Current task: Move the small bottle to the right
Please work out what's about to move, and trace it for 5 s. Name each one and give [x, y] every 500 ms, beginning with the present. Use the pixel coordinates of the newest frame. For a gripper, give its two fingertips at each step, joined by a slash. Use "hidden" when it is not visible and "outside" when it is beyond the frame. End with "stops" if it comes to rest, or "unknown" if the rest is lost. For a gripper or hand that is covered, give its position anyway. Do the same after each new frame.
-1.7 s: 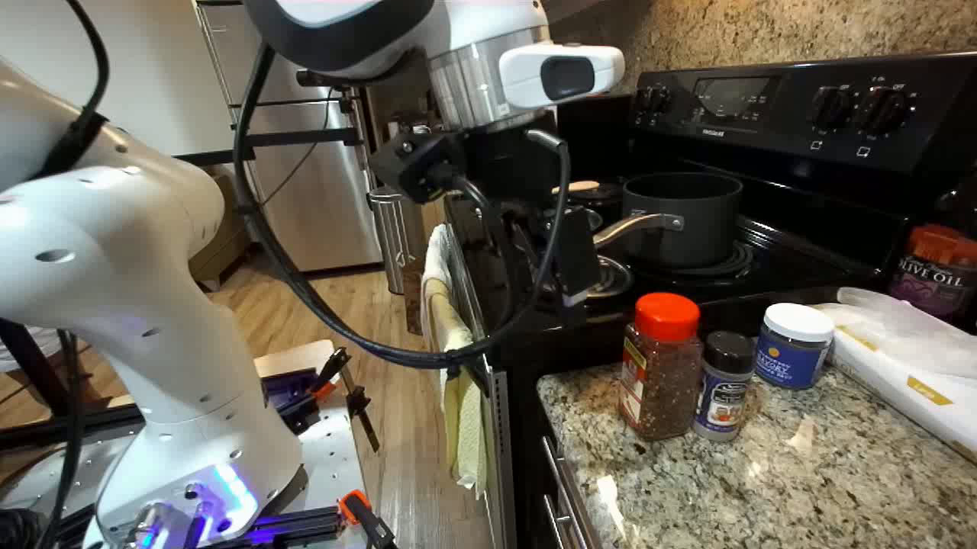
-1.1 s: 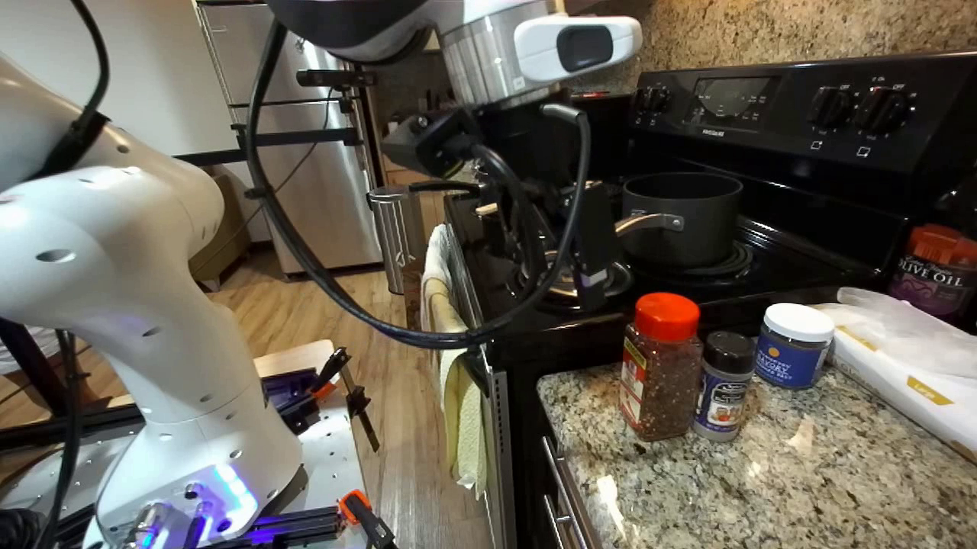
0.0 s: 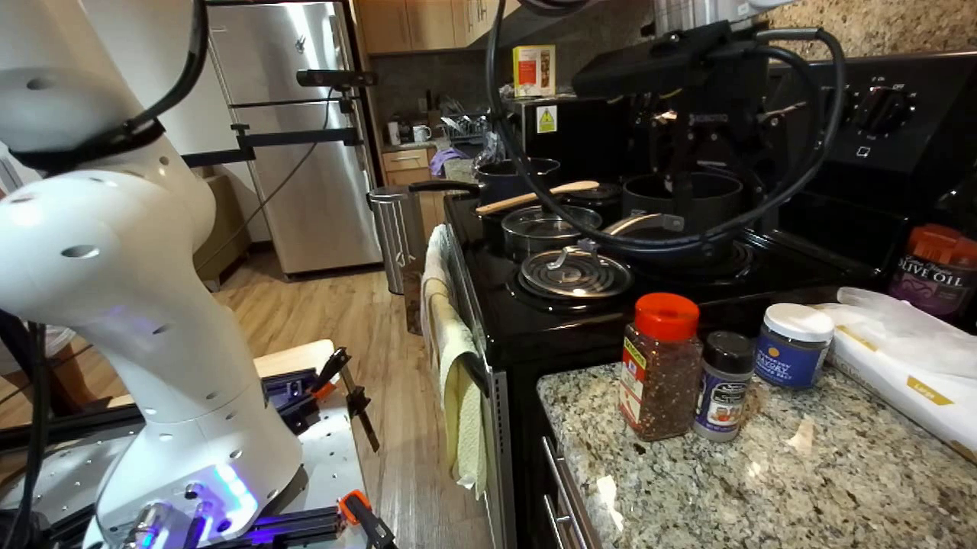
black two-finger gripper: [682, 224]/[763, 232] [715, 254]/[806, 272] [729, 291]/[809, 316] [728, 319]/[797, 352] [726, 344]/[777, 376] [736, 363]/[748, 372] [733, 362]/[751, 374] [721, 342]/[779, 380] [711, 349]/[765, 389] [707, 366]/[732, 385] [720, 352]/[745, 368]

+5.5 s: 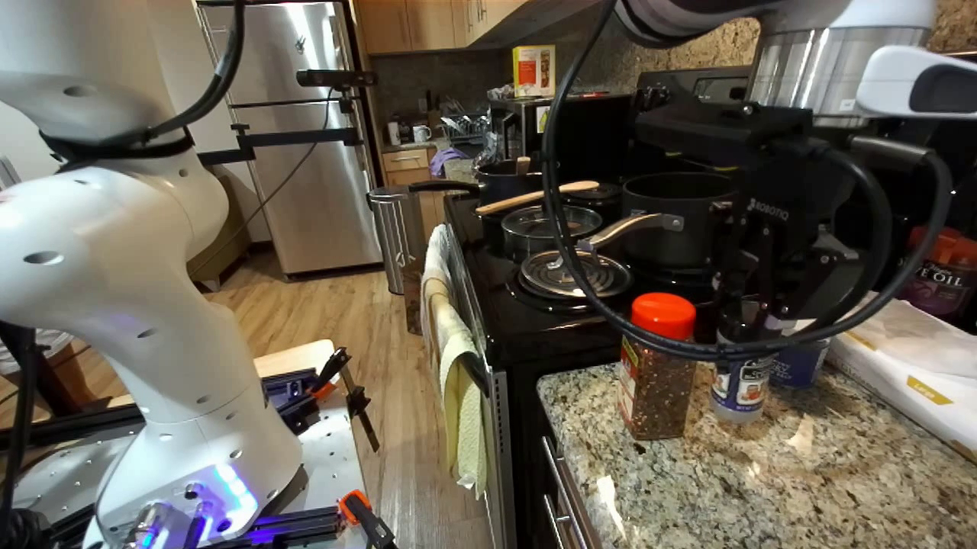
small spice bottle with black cap: [743, 363] [742, 377] [707, 405] [690, 438] [688, 449] stops
black two-finger gripper: [733, 337]/[760, 352] [732, 345]/[761, 364] [699, 372]/[727, 394] [682, 402]/[710, 426] [677, 410]/[710, 439] [671, 408]/[714, 442] [666, 406]/[717, 446] [661, 384]/[733, 435] [653, 339]/[727, 387] [643, 287]/[707, 322] [633, 236]/[687, 257]

